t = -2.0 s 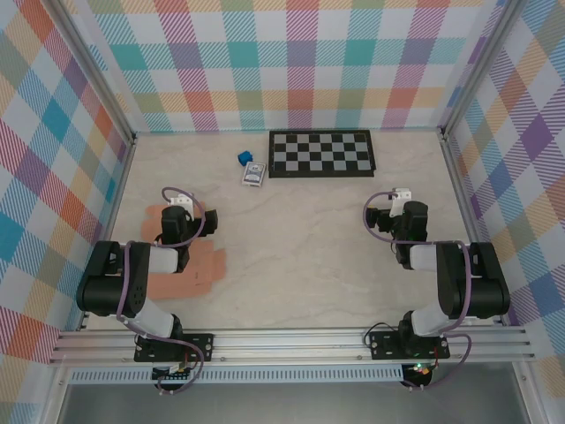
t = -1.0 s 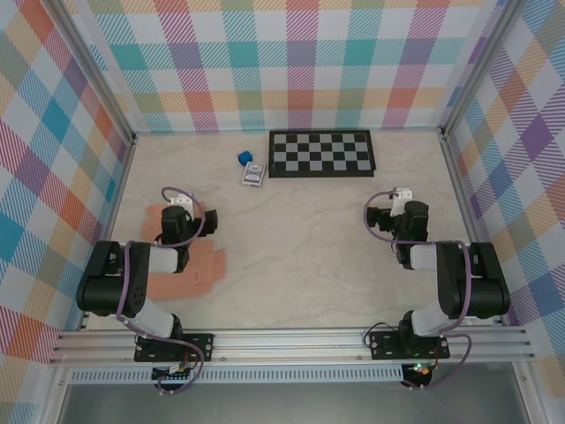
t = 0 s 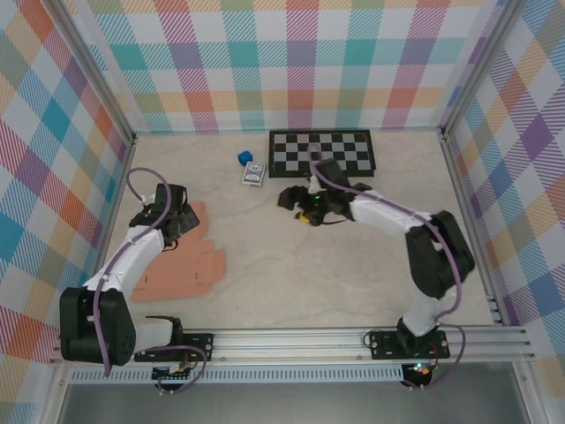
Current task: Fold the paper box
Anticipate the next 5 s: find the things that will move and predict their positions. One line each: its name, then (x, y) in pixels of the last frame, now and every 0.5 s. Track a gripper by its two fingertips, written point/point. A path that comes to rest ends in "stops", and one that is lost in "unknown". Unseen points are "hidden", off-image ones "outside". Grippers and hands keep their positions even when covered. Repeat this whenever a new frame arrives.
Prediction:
orange paper box blank: (176, 254) (176, 254) (171, 254) (169, 254) (166, 252) (169, 250) (250, 246) (303, 252) (320, 260) stops
robot's left gripper: (156, 234)/(185, 218) (154, 229)/(182, 212) (142, 231)/(170, 212) (143, 238)/(169, 216) (142, 240)/(167, 217) (138, 228)/(163, 205) (136, 185)/(158, 159) (163, 197)/(177, 170) (212, 199)/(232, 180) (257, 207)/(279, 200) (249, 224)/(273, 219)
robot's right gripper: (281, 204)/(297, 215) (223, 235)/(239, 248) (212, 252)/(225, 260) (212, 256)/(223, 263) (208, 253)/(214, 256) (217, 251)/(217, 252) (293, 211)/(293, 211) (325, 204)/(325, 203) (320, 211)/(322, 180) (363, 187)/(383, 187) (359, 230)/(374, 232)

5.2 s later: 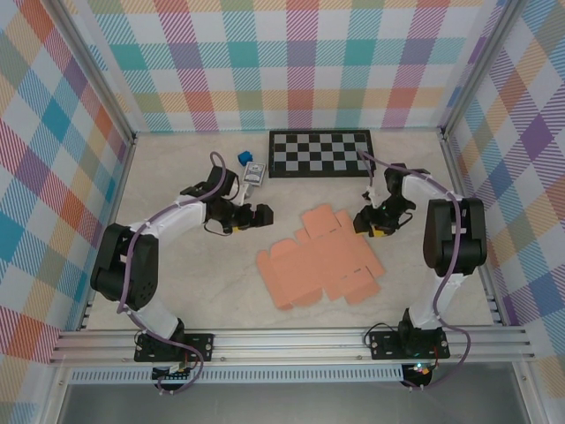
orange paper box blank: (320, 260) (318, 260) (313, 259) (315, 256) (333, 254) (341, 259) (343, 258) (345, 257) (346, 249) (346, 234) (343, 221)
robot's left gripper: (248, 227)/(272, 223) (245, 244)/(269, 238) (244, 244)/(269, 238) (248, 213)/(270, 209) (263, 195)/(279, 207) (292, 217)/(305, 231) (297, 221)/(305, 229) (299, 237)/(300, 240) (302, 225)/(303, 225) (299, 222)/(299, 222) (299, 216)/(299, 216)
robot's right gripper: (356, 234)/(369, 235) (350, 237)/(359, 239) (347, 241)/(352, 242) (340, 230)/(340, 229) (348, 217)/(348, 216) (344, 214)/(344, 214) (345, 214)/(345, 214) (346, 214)/(346, 214) (342, 211)/(346, 195) (346, 207)/(361, 184) (322, 231)/(339, 207)

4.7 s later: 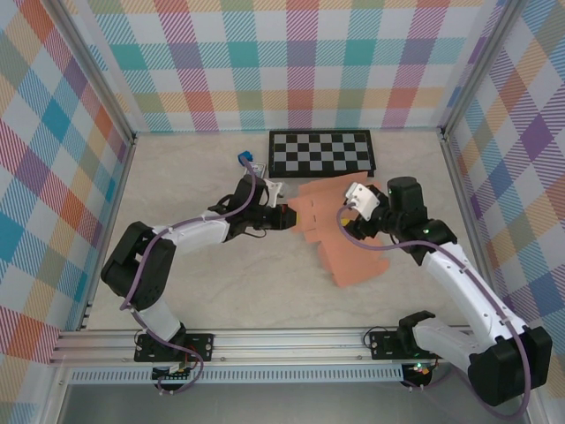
orange paper box blank: (345, 226) (342, 218) (341, 217) (341, 219) (339, 221) (336, 223) stops
robot's left gripper: (298, 220)/(299, 220) (299, 213)/(299, 213) (299, 213)/(299, 213) (297, 216)/(297, 216) (294, 219)/(294, 219) (284, 218)/(297, 218) (267, 185)/(279, 184) (277, 196)/(285, 195) (275, 197)/(283, 195) (286, 204)/(290, 203) (293, 205)/(294, 205)
robot's right gripper: (342, 220)/(356, 197) (314, 236)/(334, 219) (308, 230)/(327, 220) (321, 224)/(333, 219) (319, 230)/(324, 229) (317, 233)/(318, 233) (315, 234)/(316, 234) stops

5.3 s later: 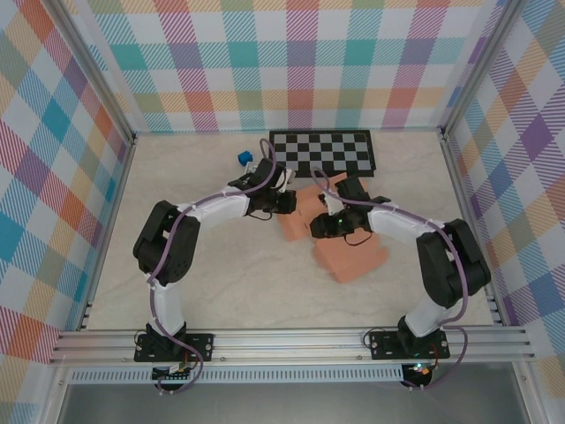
orange paper box blank: (335, 226) (334, 220) (343, 227) (341, 226) (341, 225) (344, 224) (347, 221) stops
robot's left gripper: (294, 206)/(294, 206) (294, 196)/(294, 196) (302, 200)/(302, 201) (303, 196)/(303, 196) (297, 194)/(307, 201) (271, 197)/(286, 207) (278, 211)/(292, 221) (292, 215)/(303, 228) (291, 187)/(300, 204) (306, 198)/(305, 221) (325, 198)/(321, 222)
robot's right gripper: (312, 231)/(321, 230) (328, 196)/(339, 211) (324, 177)/(330, 198) (324, 176)/(328, 191) (325, 184)/(326, 187) (329, 189)/(330, 191) (326, 190)/(327, 192) (327, 194)/(328, 195) (325, 195)/(326, 197) stops

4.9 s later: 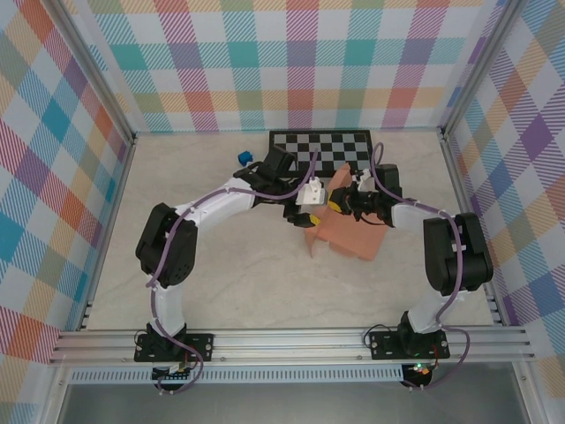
orange paper box blank: (347, 218) (351, 219) (354, 220) (357, 221) (359, 222) (362, 223) (366, 224) (371, 225) (372, 225) (369, 227) (363, 231)
robot's left gripper: (323, 197)/(319, 221) (322, 203)/(317, 226) (333, 200)/(329, 223) (323, 200)/(322, 226) (291, 216)/(298, 240) (322, 217)/(331, 240) (327, 213)/(339, 234) (334, 217)/(350, 236) (333, 217)/(351, 231) (333, 214)/(347, 223) (326, 212)/(336, 218)
robot's right gripper: (326, 199)/(326, 200) (329, 199)/(329, 199) (332, 198)/(332, 199) (331, 201)/(331, 202) (336, 204)/(336, 204) (341, 203)/(341, 203) (342, 202)/(342, 202) (346, 205)/(346, 205) (350, 204)/(350, 204) (350, 204)/(350, 204) (350, 205)/(352, 212)

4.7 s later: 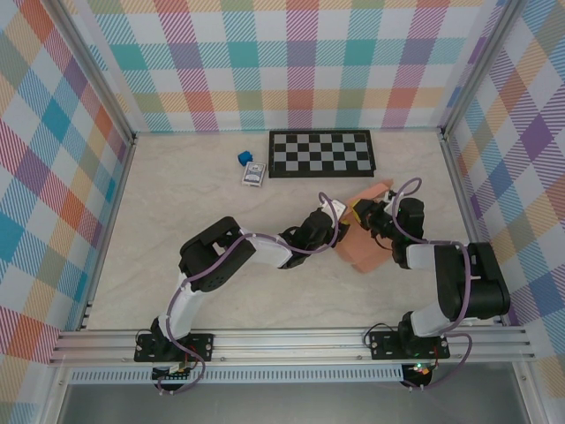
orange paper box blank: (367, 229) (360, 233) (350, 237) (340, 241) (333, 241) (327, 240) stops
robot's left gripper: (331, 213)/(344, 221) (326, 212)/(333, 216) (318, 211)/(324, 215) (317, 211)/(321, 215) (316, 211)/(319, 218) (315, 202)/(321, 213) (302, 208)/(310, 218) (301, 209)/(310, 221) (294, 201)/(302, 214) (289, 198)/(300, 224) (283, 188)/(290, 208)
robot's right gripper: (351, 204)/(351, 206) (352, 206)/(355, 214) (366, 185)/(378, 198) (374, 175)/(393, 183) (339, 211)/(356, 213) (335, 215)/(348, 217) stops

